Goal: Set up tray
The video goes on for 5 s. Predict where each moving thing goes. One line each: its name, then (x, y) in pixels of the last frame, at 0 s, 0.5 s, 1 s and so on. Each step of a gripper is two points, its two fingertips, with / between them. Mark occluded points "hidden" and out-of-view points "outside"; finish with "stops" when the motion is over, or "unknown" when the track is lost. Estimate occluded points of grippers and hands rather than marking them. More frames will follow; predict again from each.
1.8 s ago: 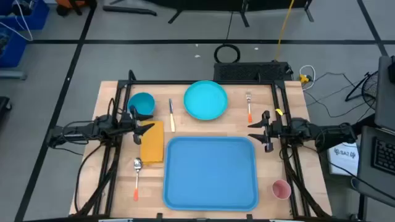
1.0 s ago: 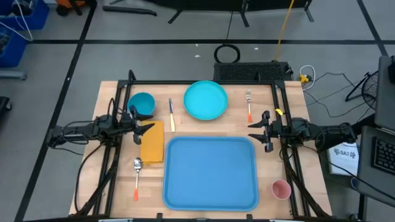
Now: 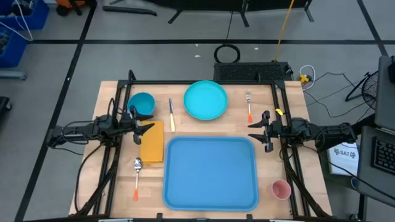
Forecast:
robot's right gripper: (248, 135)/(247, 128) (248, 135)/(247, 128) (248, 135)/(247, 128) (248, 135)/(247, 128) (248, 135)/(247, 128) (248, 134)/(248, 127) (249, 134)/(248, 126) (256, 131)/(254, 125) (259, 162)/(260, 158) (274, 176)/(274, 176) (290, 170)/(290, 170)

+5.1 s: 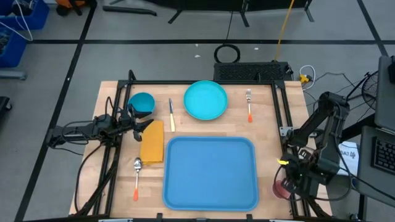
pink cup: (281, 189) (281, 189) (281, 189) (281, 185) (270, 170) (252, 151) (247, 146) stops
robot's right gripper: (289, 173)/(289, 173) (283, 179)/(287, 173) (282, 183)/(285, 179) (286, 179)/(286, 179) (270, 161)/(270, 161) (258, 140)/(258, 140) (250, 139)/(250, 139) (247, 140)/(247, 140) (247, 142)/(247, 142) (246, 140)/(246, 139) (245, 141)/(246, 138)

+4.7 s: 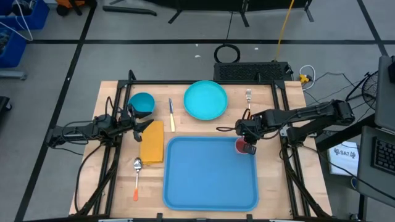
robot's right gripper: (246, 140)/(246, 139) (245, 143)/(246, 140) (245, 144)/(246, 139) (245, 143)/(246, 136) (226, 119)/(229, 112) (220, 90)/(223, 86) (222, 89)/(226, 85) (223, 96)/(226, 93) (224, 99)/(227, 95) (224, 98)/(227, 95) (222, 102)/(225, 99)

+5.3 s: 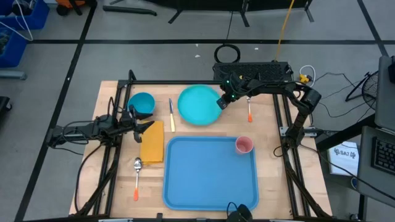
teal plate: (200, 105) (205, 115) (206, 113) (206, 113) (206, 113) (206, 115) (203, 114) (204, 130) (211, 176) (211, 180) (211, 184)
robot's right gripper: (221, 101)/(221, 100) (216, 98)/(217, 98) (218, 104)/(221, 101) (218, 100)/(221, 97) (222, 102)/(225, 98) (222, 106)/(224, 104) (216, 97)/(216, 97) (212, 109)/(212, 109) (213, 147)/(213, 147) (212, 157)/(212, 157) (212, 158)/(212, 158)

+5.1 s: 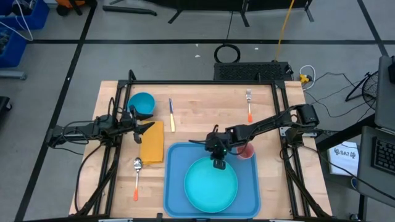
teal plate: (211, 184) (210, 186) (210, 186) (210, 186) (210, 186) (210, 186) (211, 186) (217, 186) stops
robot's right gripper: (210, 159)/(210, 158) (207, 158)/(207, 155) (203, 161)/(202, 158) (217, 179)/(217, 179) (226, 184)/(226, 184) (230, 187)/(230, 187) (235, 186)/(235, 186) (240, 186)/(240, 186) (242, 186)/(242, 186) (224, 176)/(224, 176) (203, 138)/(203, 134)

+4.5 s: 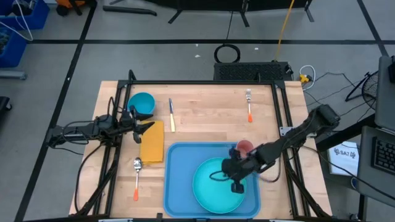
blue bowl: (141, 105) (141, 105) (141, 105) (141, 105) (141, 105) (141, 105) (141, 105) (141, 105) (141, 105) (143, 107) (153, 103)
robot's left gripper: (153, 116)/(155, 122) (151, 112)/(154, 116) (135, 102)/(142, 104) (128, 101)/(135, 103) (131, 100)/(138, 101) (130, 105)/(136, 106) (127, 102)/(133, 103) (125, 105)/(132, 106) (128, 105)/(134, 107) (131, 106)/(131, 106) (141, 97)/(141, 97)
robot's right gripper: (224, 176)/(224, 176) (203, 138)/(203, 134) (203, 119)/(204, 111) (229, 95)/(231, 87) (249, 106)/(251, 99) stops

